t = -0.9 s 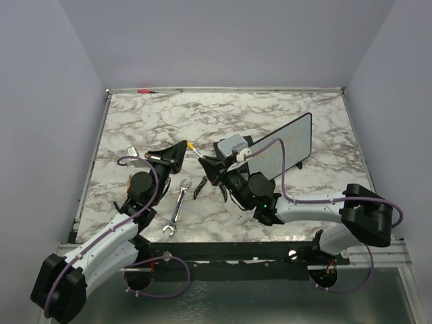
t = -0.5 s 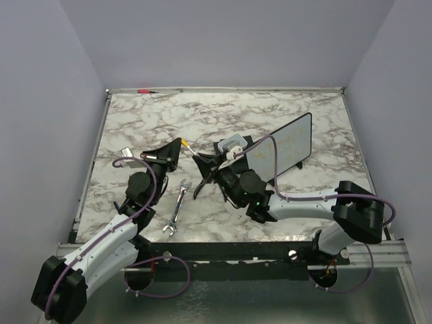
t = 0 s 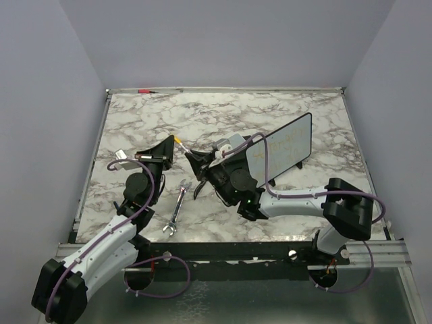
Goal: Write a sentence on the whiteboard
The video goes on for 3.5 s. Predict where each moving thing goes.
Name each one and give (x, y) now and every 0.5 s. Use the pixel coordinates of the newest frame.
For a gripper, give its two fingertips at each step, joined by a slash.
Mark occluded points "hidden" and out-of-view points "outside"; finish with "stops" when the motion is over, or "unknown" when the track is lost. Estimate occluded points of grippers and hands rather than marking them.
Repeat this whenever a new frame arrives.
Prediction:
white marker with yellow cap: (189, 153) (205, 155) (215, 177) (220, 204) (221, 214) stops
robot's left gripper: (174, 136)/(174, 136) (182, 141)/(185, 133) (170, 129)/(190, 122) (157, 137)/(182, 134) (153, 145)/(179, 144) (155, 145)/(181, 145) (151, 143)/(176, 141) (134, 134)/(160, 129)
robot's right gripper: (188, 150)/(189, 150) (202, 151)/(203, 150) (214, 176)/(215, 176) (217, 206)/(217, 205) (219, 217)/(224, 214) (214, 208)/(233, 197) (233, 129)/(257, 125) (312, 121)/(336, 129)

